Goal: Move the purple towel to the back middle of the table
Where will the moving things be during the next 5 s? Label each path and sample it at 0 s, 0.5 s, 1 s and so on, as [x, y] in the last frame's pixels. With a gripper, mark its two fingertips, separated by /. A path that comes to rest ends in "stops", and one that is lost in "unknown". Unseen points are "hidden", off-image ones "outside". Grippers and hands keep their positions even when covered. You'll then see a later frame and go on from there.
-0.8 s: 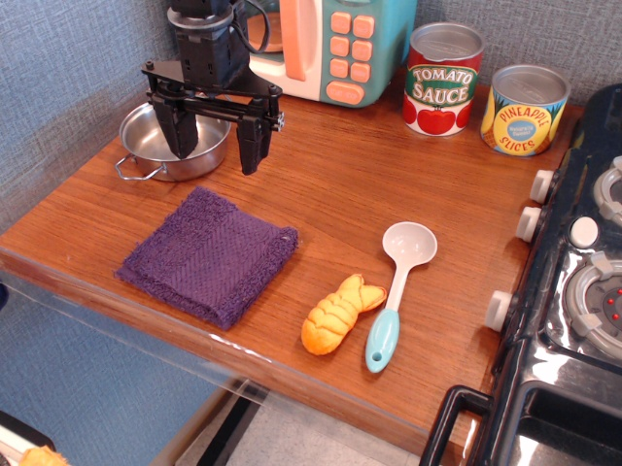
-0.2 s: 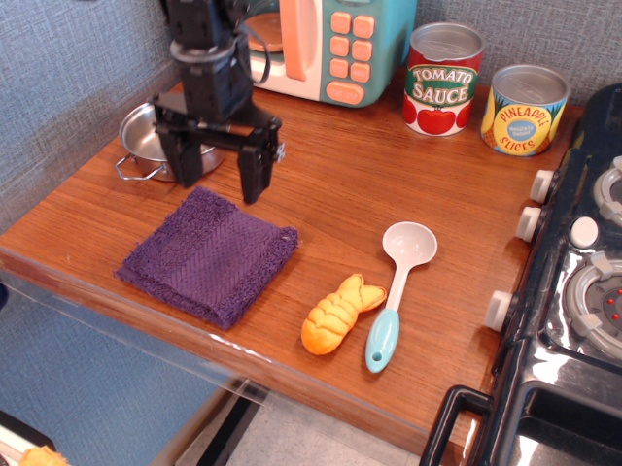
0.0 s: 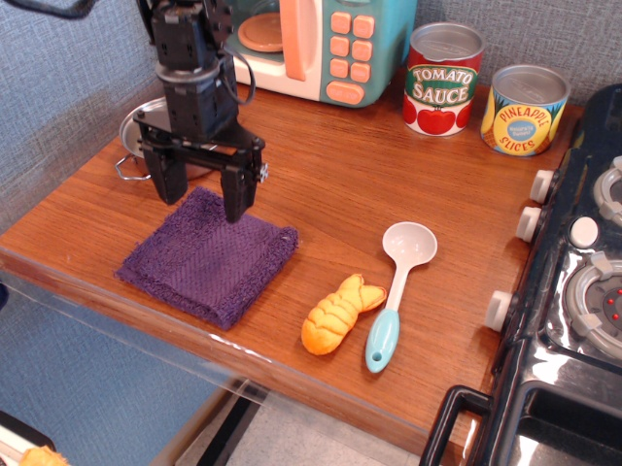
purple towel: [208, 255] [208, 255] [207, 252] [206, 244] [208, 234] [257, 210] [298, 189] [324, 174] [341, 167] [355, 165] [362, 169]
black robot gripper: [171, 203]/[233, 221] [171, 232]/[231, 252] [171, 247]/[230, 267] [170, 240]/[229, 259] [173, 233]/[231, 252] [223, 207]/[281, 225] [265, 185]/[323, 200] [291, 172]/[349, 185] [308, 165]/[365, 177] [322, 162]/[382, 171] [332, 140]/[397, 148]

